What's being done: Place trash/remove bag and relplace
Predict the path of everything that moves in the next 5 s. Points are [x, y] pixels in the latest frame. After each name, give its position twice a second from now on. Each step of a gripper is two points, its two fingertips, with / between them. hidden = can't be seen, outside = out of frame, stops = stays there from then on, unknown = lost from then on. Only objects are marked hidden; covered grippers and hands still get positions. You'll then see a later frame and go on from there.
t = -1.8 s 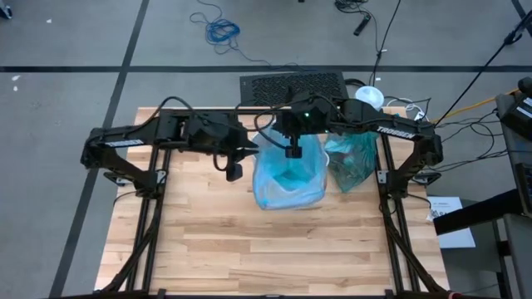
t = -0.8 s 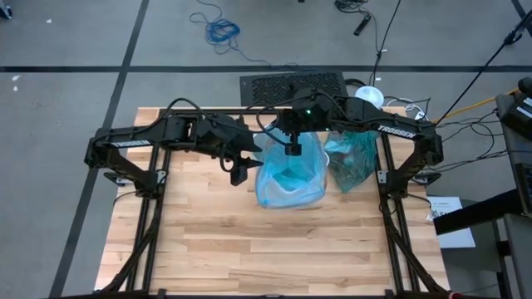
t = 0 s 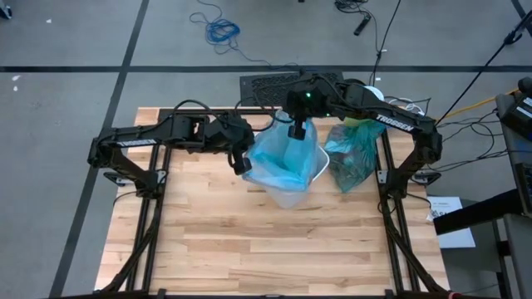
light blue trash bag liner: [283, 154] [279, 159] [280, 165] [287, 167] [289, 167] stops
white plastic bin: [288, 169] [286, 173] [287, 179] [294, 180] [298, 179] stops
robot's left gripper: [253, 140]/[253, 140] [247, 143]/[247, 143] [243, 148]/[243, 148] [241, 157]/[241, 157] [251, 166]/[251, 171] [251, 175]/[248, 185] [255, 180]/[253, 184] [247, 183]/[246, 183] [248, 191]/[248, 192] [249, 187]/[249, 191] [250, 185]/[249, 190]
robot's right gripper: [282, 109]/[282, 109] [285, 123]/[285, 123] [285, 131]/[285, 131] [286, 132]/[286, 132] [286, 131]/[286, 131] [286, 131]/[286, 131] [286, 131]/[286, 131] [287, 132]/[287, 132] [291, 134]/[291, 134] [297, 131]/[297, 130] [301, 127]/[304, 114]

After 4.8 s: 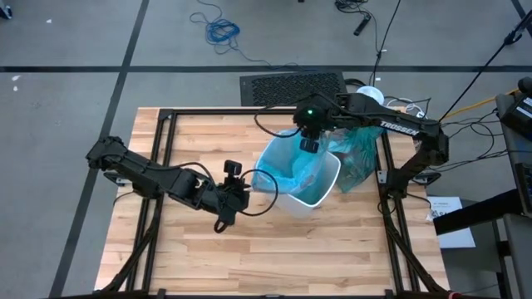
robot's left gripper: [250, 185]/[249, 190] [250, 185]/[249, 190] [249, 184]/[249, 189] [250, 182]/[249, 187] [249, 182]/[249, 187] [249, 182]/[249, 187] [249, 182]/[249, 187] [247, 182]/[247, 186] [260, 181]/[260, 182] [283, 173]/[283, 173] [284, 175]/[284, 175]
robot's right gripper: [299, 130]/[301, 122] [306, 125]/[310, 110] [322, 150]/[322, 137] [305, 180]/[305, 166] [303, 190]/[303, 185] [302, 204]/[303, 187] [302, 189]/[302, 189] [312, 210]/[312, 210] [320, 205]/[320, 205] [326, 202]/[326, 202] [328, 208]/[328, 208]

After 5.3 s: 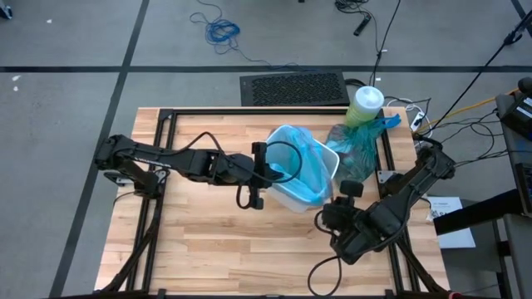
light blue trash bag liner: [300, 165] [301, 166] [301, 166] [301, 167] [301, 168] [300, 168] [299, 160] [296, 145] [294, 144] [290, 143] [289, 143]
white plastic bin: [300, 169] [299, 169] [299, 169] [299, 169] [298, 169] [298, 169] [299, 163] [296, 152] [293, 150] [290, 148] [289, 148]
robot's left gripper: [284, 175]/[284, 175] [283, 176]/[283, 176] [282, 175]/[282, 176] [282, 176]/[282, 176] [282, 176]/[282, 176] [278, 182]/[277, 182] [278, 173]/[278, 173] [264, 158]/[264, 158] [265, 180]/[265, 180] [267, 165]/[267, 165] [266, 167]/[266, 167]
robot's right gripper: [327, 212]/[329, 206] [338, 217]/[341, 201] [334, 204]/[339, 184] [322, 162]/[331, 145] [331, 141]/[332, 141] [338, 163]/[338, 163] [340, 162]/[340, 162] [333, 159]/[333, 159] [322, 166]/[322, 166] [313, 166]/[313, 166] [310, 170]/[310, 170]

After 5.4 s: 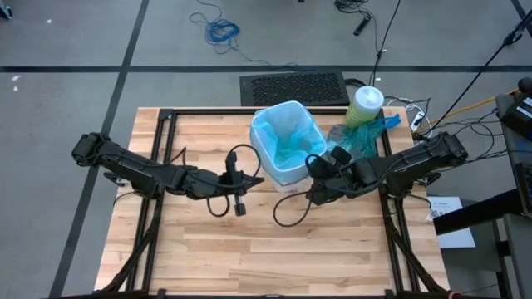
light blue trash bag liner: [288, 143] [291, 141] [292, 141] [292, 141] [292, 141] [290, 142] [281, 155] [275, 171] [273, 176] stops
white plastic bin: [288, 148] [291, 146] [292, 146] [292, 146] [292, 146] [290, 147] [281, 159] [274, 173] [272, 177] stops
robot's left gripper: [265, 178]/[265, 178] [276, 171]/[276, 171] [278, 175]/[278, 175] [262, 174]/[262, 174] [248, 152]/[248, 152] [248, 133]/[248, 133] [252, 135]/[252, 135] [255, 148]/[255, 148] [253, 147]/[253, 147] [253, 140]/[253, 140] [254, 137]/[254, 137]
robot's right gripper: [312, 171]/[312, 171] [314, 178]/[314, 178] [322, 177]/[323, 176] [332, 134]/[333, 134] [331, 108]/[331, 108] [316, 115]/[316, 115] [300, 142]/[300, 142] [295, 171]/[295, 171] [316, 171]/[316, 171] [322, 153]/[322, 153] [299, 150]/[299, 150]

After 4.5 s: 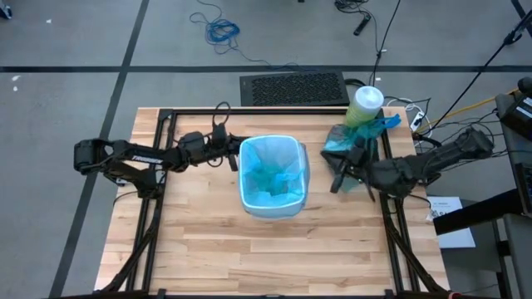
light blue trash bag liner: [274, 176] [273, 176] [272, 177] [272, 177] [273, 177] [275, 179] [277, 181] [280, 187] stops
white plastic bin: [273, 177] [273, 178] [272, 178] [272, 178] [272, 178] [274, 179] [276, 183] [280, 189] stops
robot's left gripper: [253, 140]/[253, 140] [254, 137]/[254, 137] [255, 142]/[255, 142] [255, 143]/[255, 143] [256, 148]/[256, 148] [254, 147]/[254, 147] [245, 163]/[245, 163] [250, 188]/[250, 188] [249, 186]/[249, 186] [238, 179]/[238, 179] [234, 175]/[234, 175]
robot's right gripper: [322, 153]/[322, 153] [299, 150]/[299, 150] [297, 164]/[297, 164] [307, 171]/[307, 171] [299, 185]/[299, 185] [314, 182]/[314, 182] [318, 179]/[318, 179] [306, 190]/[306, 190] [310, 198]/[310, 198] [319, 191]/[319, 191] [279, 169]/[279, 169]

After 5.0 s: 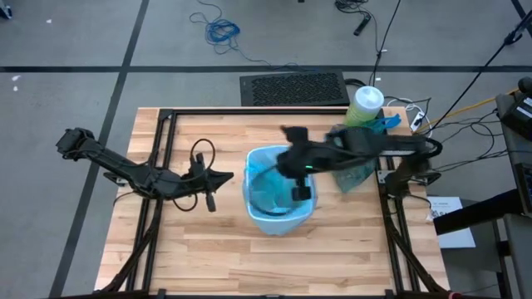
light blue trash bag liner: [279, 189] [280, 189] [280, 186] [276, 183] [272, 182] [270, 182] [275, 183] [277, 185] [278, 186] stops
white plastic bin: [279, 190] [279, 190] [280, 187] [276, 185] [272, 184] [270, 184] [274, 185] [277, 186] [278, 187] stops
robot's left gripper: [234, 175]/[234, 175] [234, 175]/[234, 175] [232, 171]/[232, 171] [228, 165]/[228, 165] [228, 165]/[228, 165] [232, 160]/[232, 160] [253, 163]/[253, 163] stops
robot's right gripper: [279, 169]/[279, 169] [276, 172]/[276, 172] [275, 179]/[275, 179] [274, 178]/[274, 178] [271, 184]/[271, 184] [271, 183]/[271, 183] [269, 185]/[269, 185] [273, 192]/[273, 192] [277, 190]/[277, 190] [274, 197]/[274, 197] [276, 195]/[276, 195]

